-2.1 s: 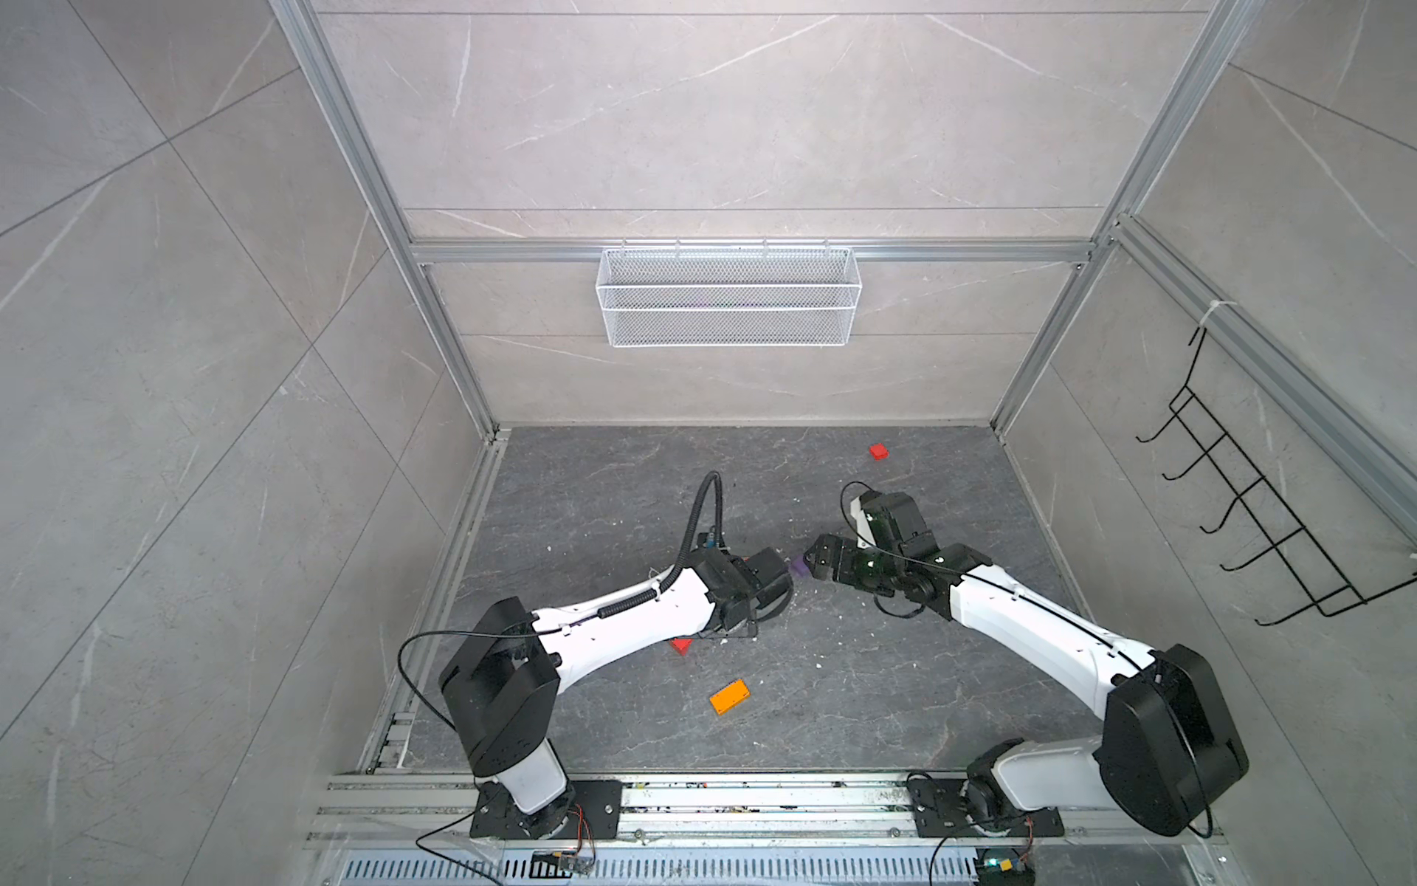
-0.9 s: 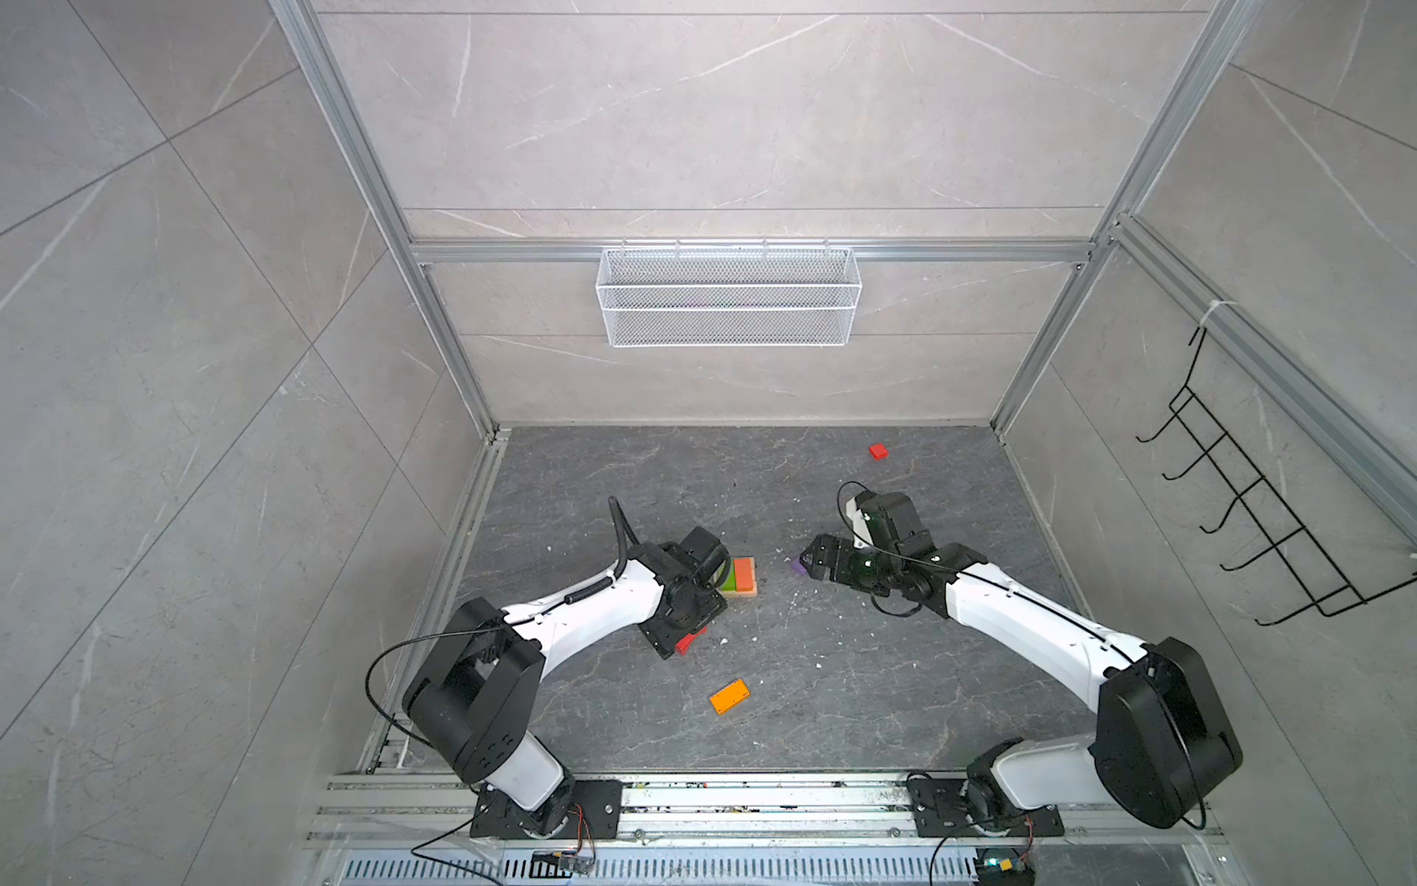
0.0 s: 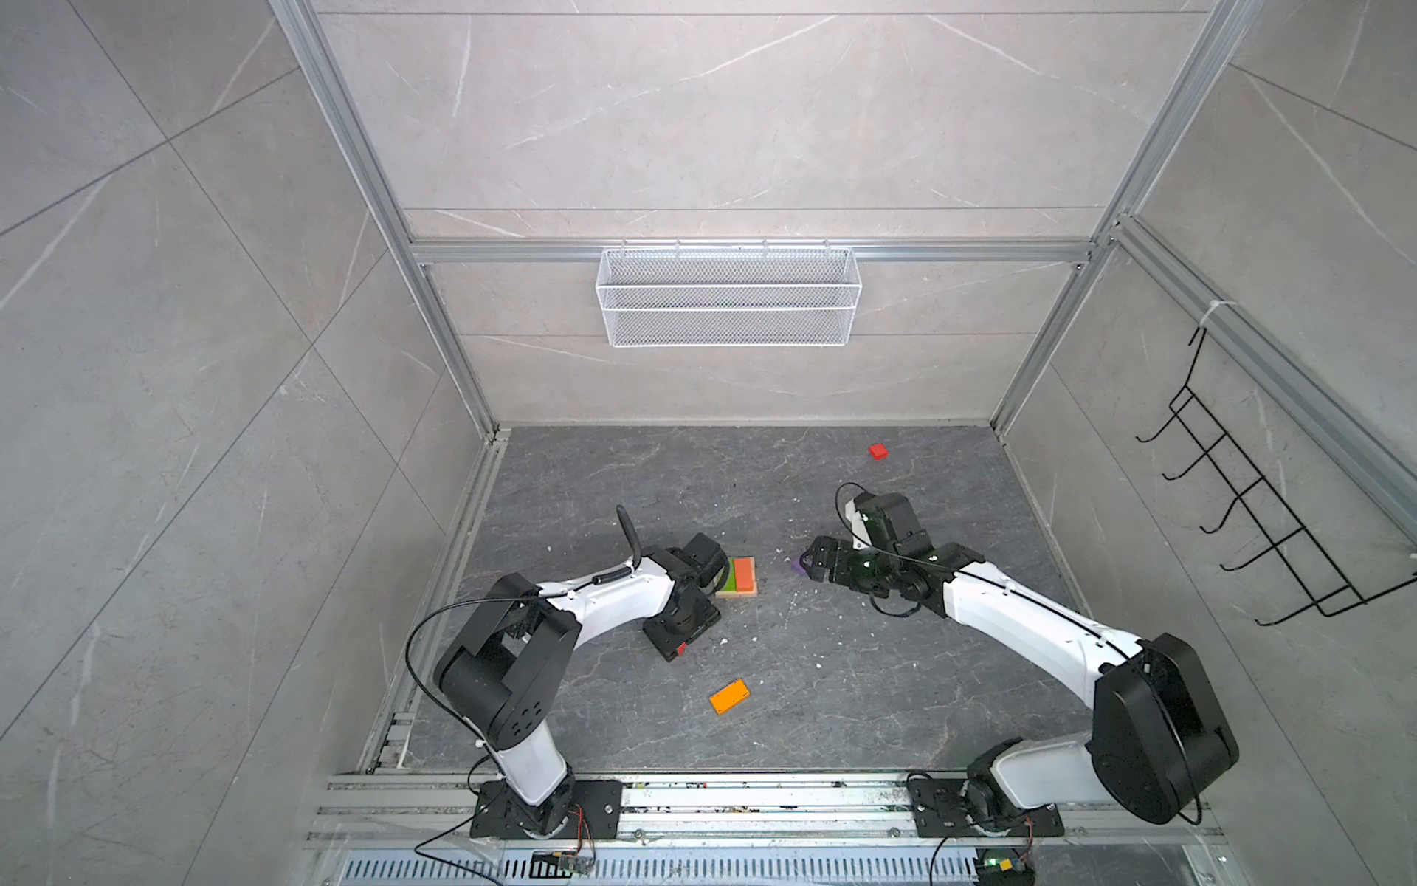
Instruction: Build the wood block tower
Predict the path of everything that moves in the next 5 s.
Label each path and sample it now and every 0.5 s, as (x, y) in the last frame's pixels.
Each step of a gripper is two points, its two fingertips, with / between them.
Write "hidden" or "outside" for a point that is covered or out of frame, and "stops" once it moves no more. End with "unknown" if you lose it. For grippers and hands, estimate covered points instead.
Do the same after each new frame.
red rectangular block: (689, 638) (684, 631) hidden hidden hidden hidden hidden hidden hidden (735, 567) (735, 567)
robot's left gripper: (674, 646)/(700, 622) (665, 634)/(695, 619) (673, 582)/(707, 579) (707, 555)/(740, 554) (716, 560)/(748, 559) (717, 566)/(749, 564) (720, 564)/(752, 562) stops
robot's right gripper: (801, 561)/(845, 573) (801, 561)/(845, 574) (802, 571)/(846, 583) (801, 581)/(846, 591) (780, 601)/(829, 595) stops

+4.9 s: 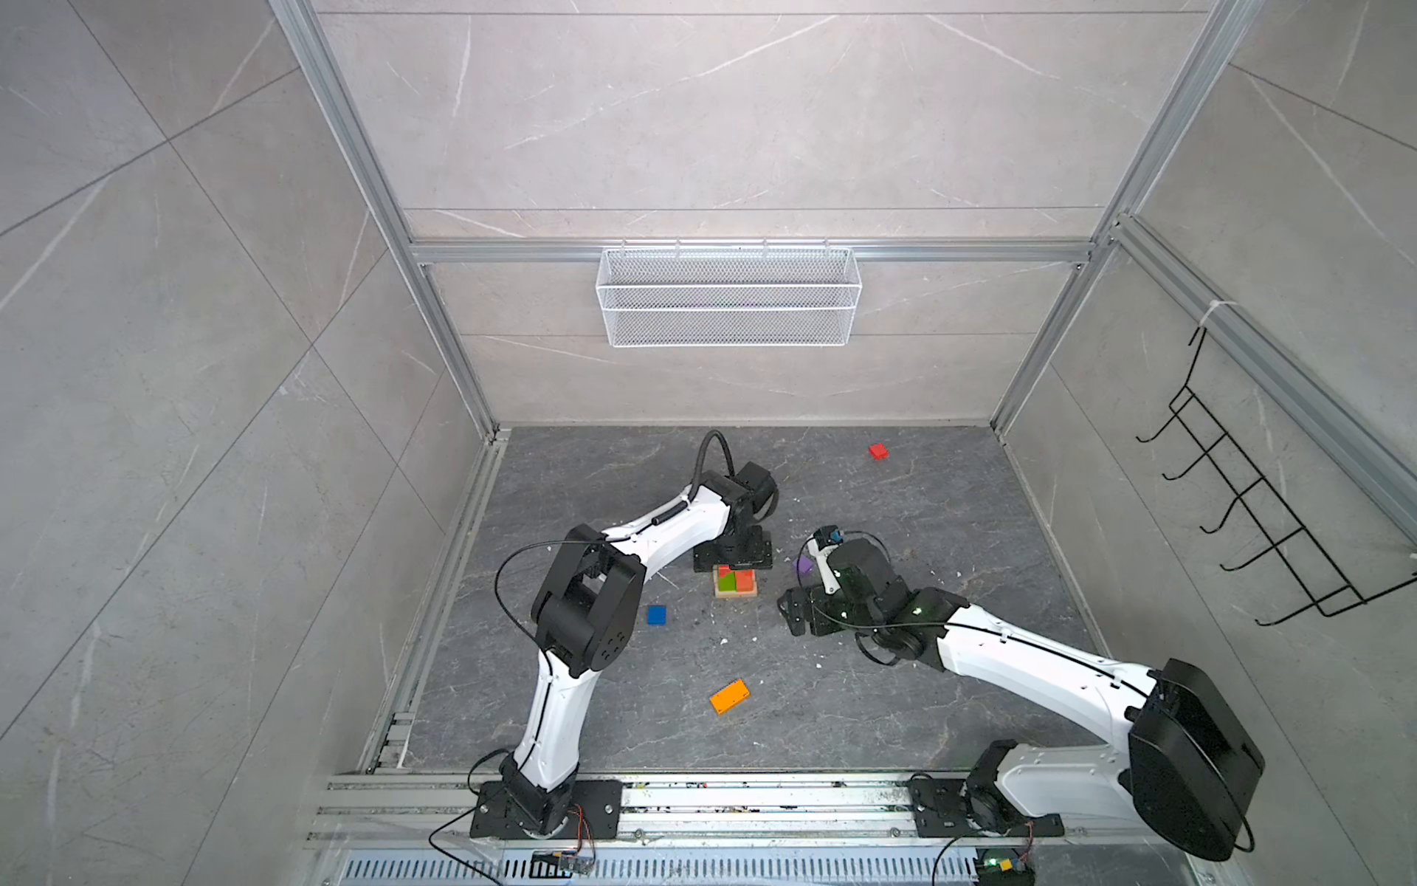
orange rectangular block: (731, 696) (731, 696) (731, 696) (731, 696) (731, 696) (731, 696) (731, 696) (731, 696) (728, 698) (721, 670) (713, 622)
robot's left gripper: (714, 563)/(759, 560) (709, 550)/(758, 546) (697, 605)/(748, 596) (701, 664)/(751, 649) (709, 691)/(754, 664) (709, 701)/(753, 674) (708, 706)/(750, 682) (711, 704)/(748, 686) (712, 699)/(744, 686) (703, 671)/(736, 667) (694, 617)/(727, 615)

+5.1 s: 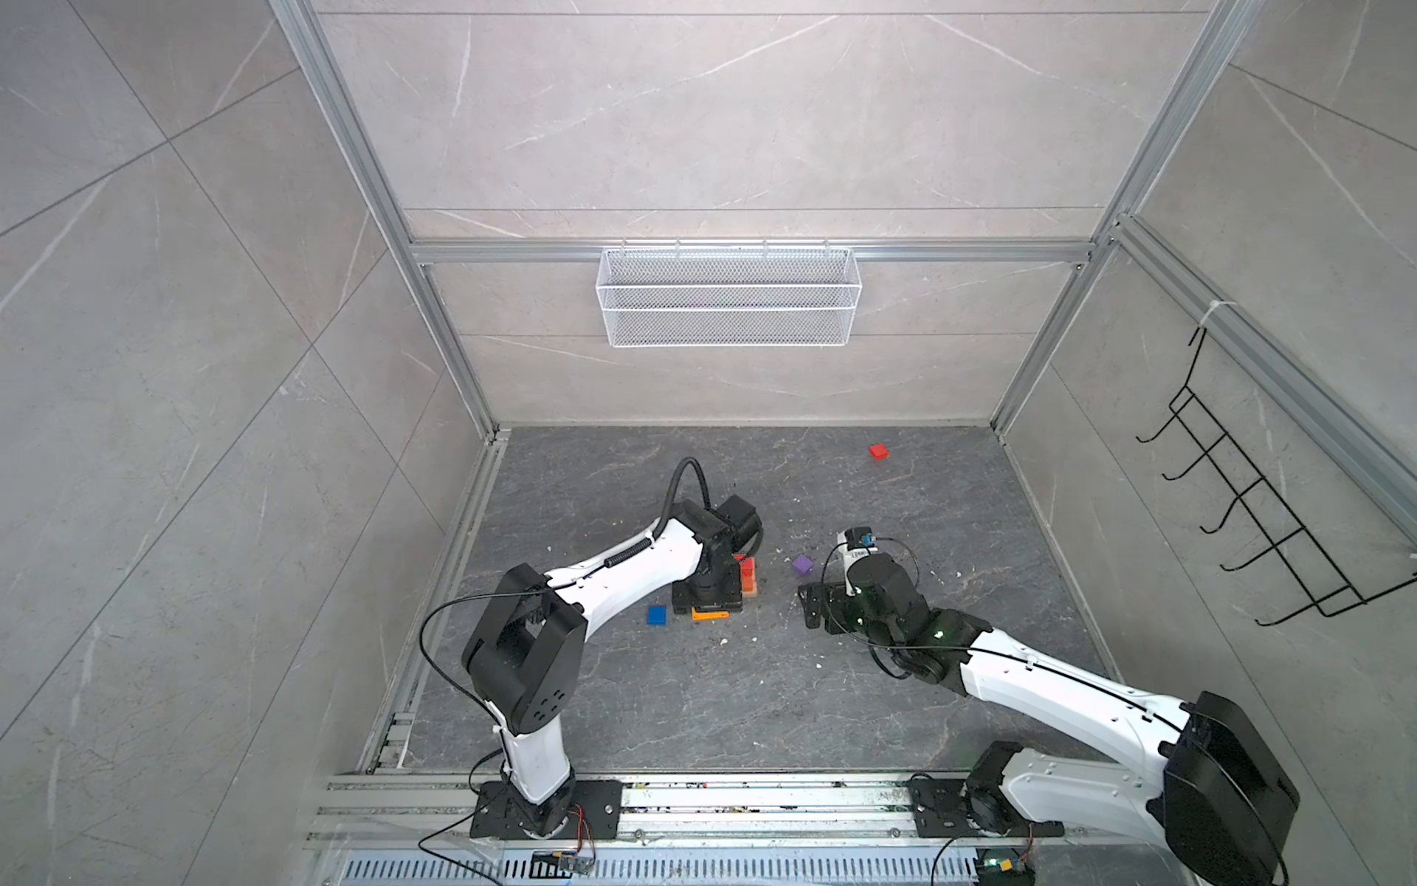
orange rectangular block: (711, 611) (722, 563) (730, 557) stops
robot's left gripper: (693, 606)/(726, 603) (708, 559)/(741, 557) (717, 551)/(749, 551) (720, 550)/(751, 550) (722, 550)/(753, 549) (720, 552)/(751, 552) (718, 553)/(753, 554) (716, 552)/(756, 552) stops

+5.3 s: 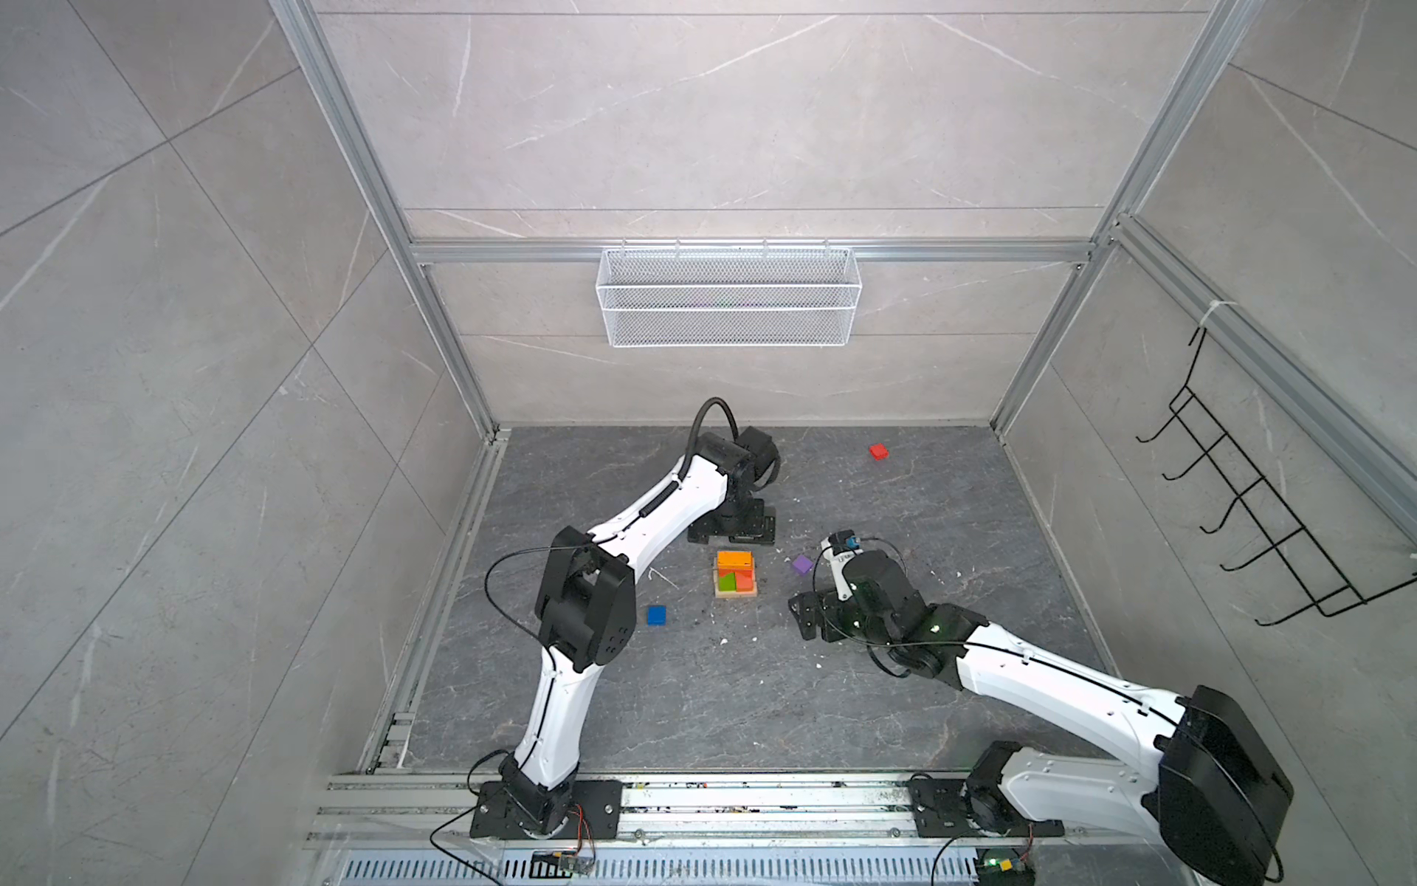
small blue cube: (655, 616) (655, 616) (655, 616) (655, 616) (655, 616) (655, 616) (655, 616) (659, 602) (688, 566) (717, 551) (733, 548)
robot's left gripper: (710, 535)/(761, 537) (674, 546)/(728, 547) (628, 578)/(682, 573) (629, 604)/(670, 599) (638, 610)/(672, 605) (643, 613)/(670, 610) (650, 613)/(664, 611) (652, 604)/(666, 602) (683, 560)/(698, 559) (716, 538)/(731, 538) (729, 541)/(744, 541)

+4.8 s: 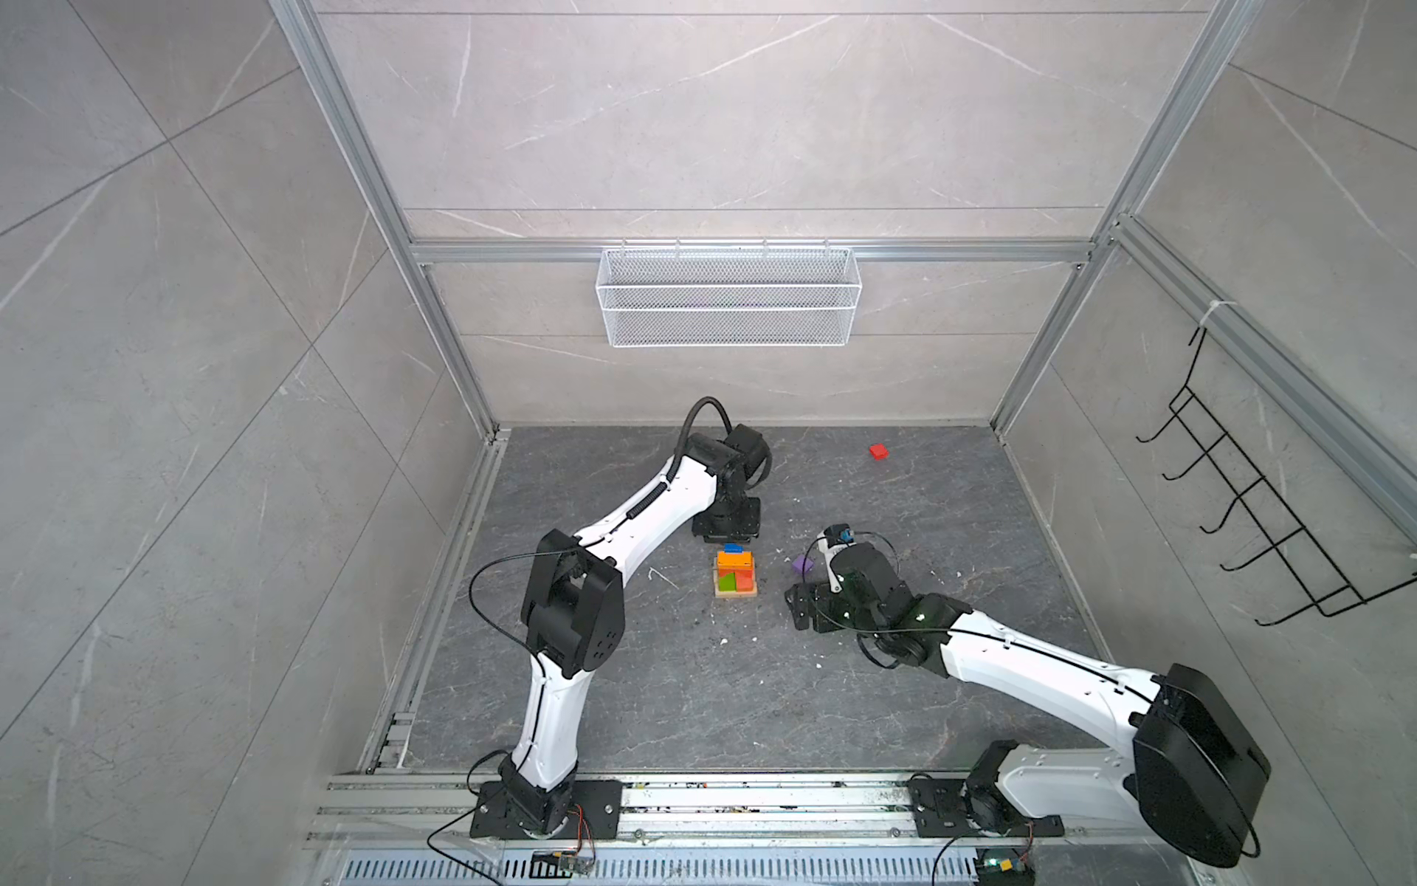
robot's left gripper: (728, 536)/(743, 536) (729, 543)/(744, 543) (729, 546)/(744, 546) (729, 548)/(744, 548) (727, 548)/(746, 548) (728, 548)/(748, 548) (718, 547)/(760, 546) (711, 523)/(765, 524) (680, 553)/(736, 554) stops
robot's right gripper: (786, 596)/(834, 589) (786, 597)/(835, 590) (786, 597)/(835, 590) (787, 596)/(835, 589) (787, 596)/(835, 590) (787, 596)/(835, 590) (787, 595)/(838, 588) (815, 533)/(869, 539) (844, 479)/(885, 496) (858, 453)/(891, 472) (872, 445)/(902, 465)

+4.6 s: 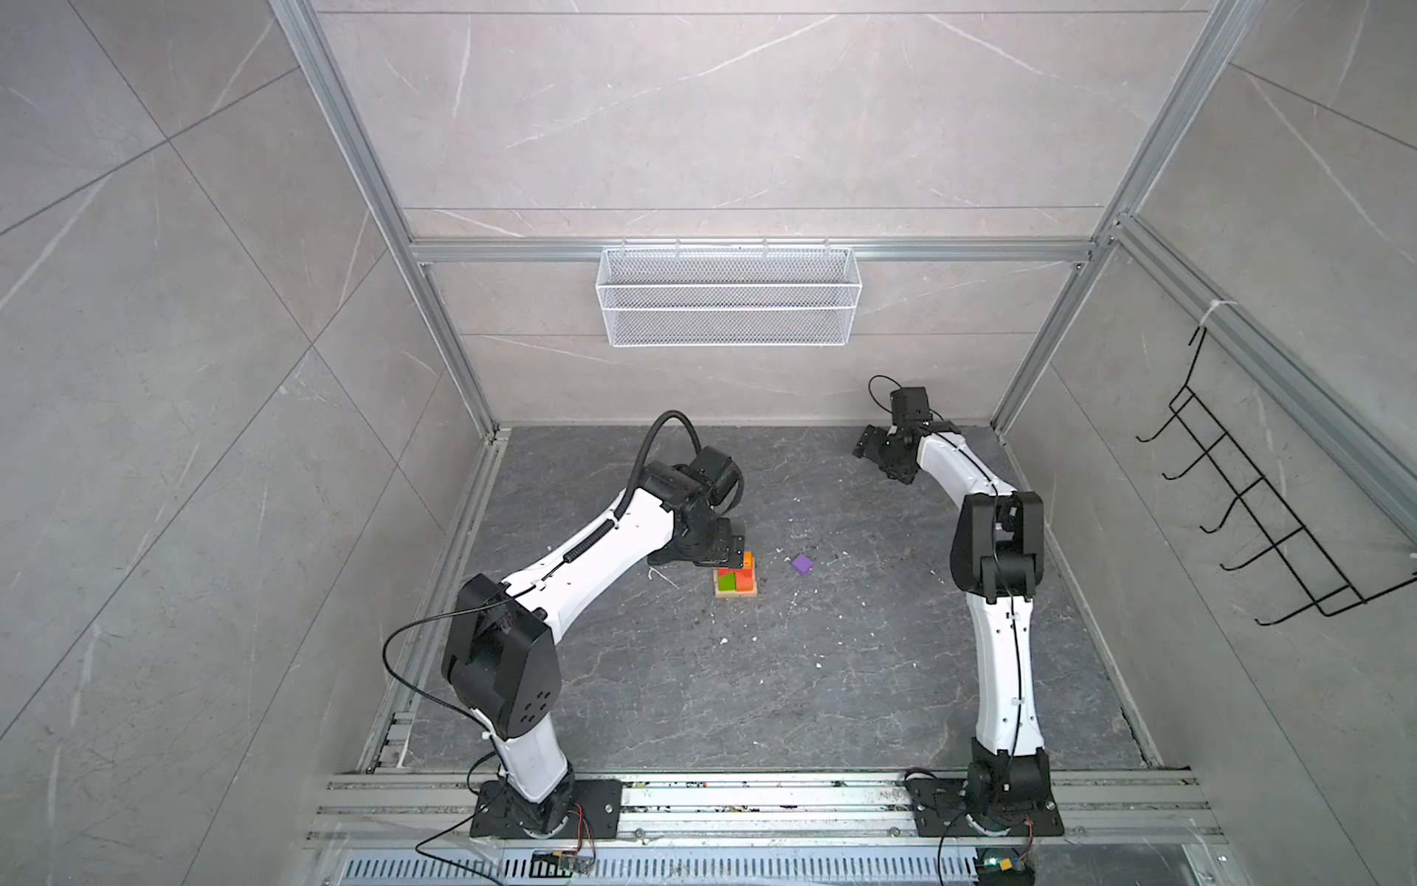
small red cube: hidden (879, 452) (879, 452) (879, 452) (877, 453) (871, 459) (863, 471) (852, 504) (856, 529) (864, 552) (864, 552)
robot's right gripper: (859, 451)/(891, 469) (870, 443)/(899, 463) (866, 431)/(890, 452) (864, 417)/(881, 440) (861, 415)/(873, 439) (855, 420)/(865, 445) (849, 431)/(858, 459) (825, 465)/(842, 489) (821, 514)/(849, 534) (846, 530)/(882, 545) (851, 543)/(884, 548)

